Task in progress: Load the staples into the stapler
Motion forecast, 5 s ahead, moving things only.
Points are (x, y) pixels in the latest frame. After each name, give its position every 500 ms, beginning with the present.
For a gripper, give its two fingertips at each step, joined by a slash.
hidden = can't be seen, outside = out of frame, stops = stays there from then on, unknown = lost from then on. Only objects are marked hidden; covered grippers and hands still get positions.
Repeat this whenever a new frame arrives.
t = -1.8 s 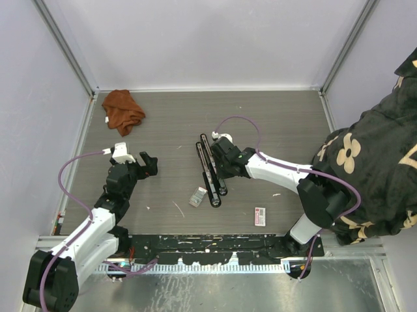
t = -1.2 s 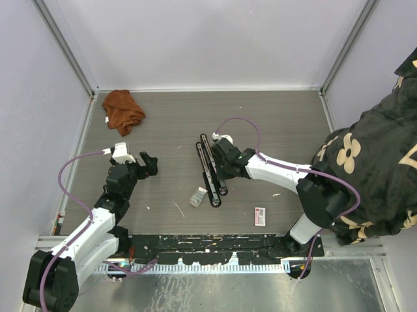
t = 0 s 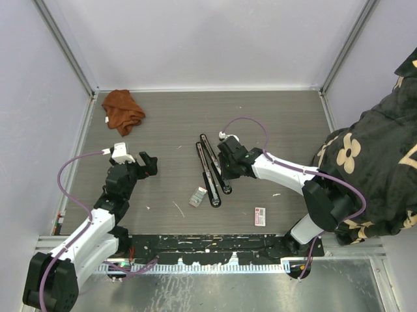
robot's right gripper: (223, 177)/(226, 176) (223, 176)/(226, 176) (223, 177)/(226, 176) (222, 176)/(225, 176) (222, 176)/(225, 175) (220, 175)/(226, 174) (220, 173)/(227, 171) (222, 166)/(229, 165) (223, 176)/(229, 175) stops

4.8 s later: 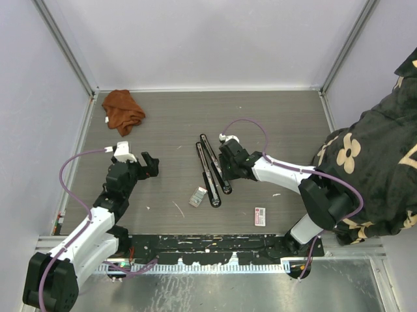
black stapler: (208, 175) (208, 175) (208, 175) (208, 175) (207, 173) (206, 170) (205, 169) (204, 167) (202, 165) (201, 169) (200, 171)
robot's left gripper: (137, 161)/(157, 159) (136, 158)/(156, 156) (136, 158)/(156, 155) (140, 166)/(160, 162) (142, 169)/(161, 165) (142, 170)/(161, 166) (142, 171)/(161, 167) (142, 172)/(161, 168) (153, 166)/(170, 161) (165, 157)/(180, 150) (173, 152)/(186, 143)
robot's right gripper: (224, 176)/(229, 175) (222, 168)/(229, 166) (221, 169)/(228, 167) (209, 184)/(219, 180) (205, 181)/(214, 178) (201, 173)/(211, 170) (204, 170)/(213, 167) (202, 168)/(208, 166) (199, 163)/(204, 161) (199, 168)/(203, 165) (197, 167)/(202, 164)

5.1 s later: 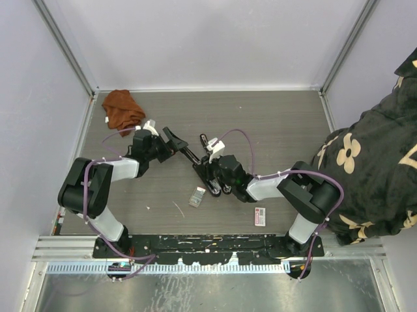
black stapler: (200, 171) (199, 170) (201, 172) (203, 174) (205, 175) (206, 175) (207, 177) (209, 178) (211, 180) (209, 183) (207, 185)
robot's left gripper: (175, 152)/(187, 143) (181, 143)/(188, 137) (184, 143)/(187, 141) (191, 143)/(195, 144) (194, 145)/(200, 148) (197, 147)/(203, 150) (200, 150)/(205, 154) (204, 154)/(209, 159) (207, 160)/(211, 165) (210, 164)/(214, 169) (213, 170)/(220, 180)
robot's right gripper: (197, 166)/(201, 163) (196, 166)/(200, 163) (196, 169)/(200, 166) (197, 171)/(202, 168) (196, 171)/(202, 166) (201, 169)/(209, 164) (211, 184)/(219, 178) (213, 186)/(219, 182) (216, 189)/(222, 185) (222, 191)/(229, 187) (230, 191)/(239, 186)

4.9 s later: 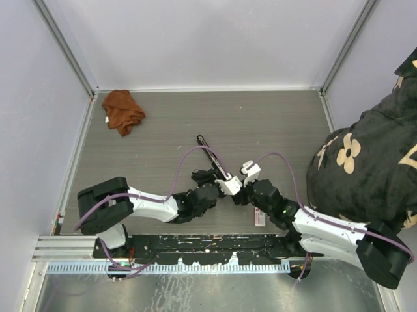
robot's left gripper: (212, 169)/(219, 178) (208, 172)/(219, 190) (203, 179)/(215, 201) (173, 158)/(193, 170) (165, 169)/(183, 170) (163, 174)/(180, 172) (168, 172)/(183, 167) (174, 172)/(188, 166) (183, 172)/(195, 164) (193, 176)/(203, 167) (197, 173)/(202, 167)
robot's right gripper: (229, 190)/(237, 185) (234, 185)/(245, 180) (232, 175)/(245, 169) (222, 182)/(233, 176) (208, 192)/(219, 185) (206, 188)/(212, 185) (207, 188)/(213, 183) (204, 183)/(210, 178) (203, 182)/(208, 178) stops

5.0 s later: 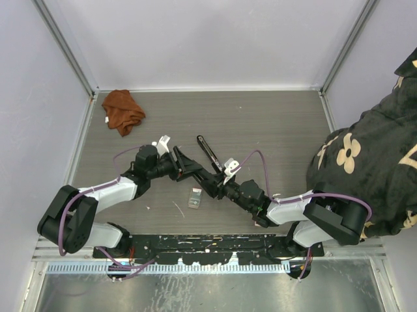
black stapler: (202, 180) (201, 181) (200, 176) (194, 177) (194, 179) (193, 178) (187, 176) (172, 171) (161, 173) stops
robot's left gripper: (197, 172)/(202, 167) (197, 173)/(201, 168) (190, 168)/(194, 164) (189, 169)/(192, 169) (191, 172)/(193, 173) (190, 171)/(192, 172) (189, 171)/(191, 172) (170, 160)/(175, 159) (150, 168)/(155, 162) (149, 166)/(155, 161) (143, 165)/(155, 154)
robot's right gripper: (202, 180)/(207, 176) (199, 184)/(208, 176) (201, 182)/(215, 168) (203, 186)/(212, 174) (202, 201)/(204, 192) (200, 199)/(202, 192) (198, 197)/(201, 188) (206, 181)/(215, 171) (224, 172)/(242, 166) (236, 169)/(257, 166) (238, 171)/(258, 169)

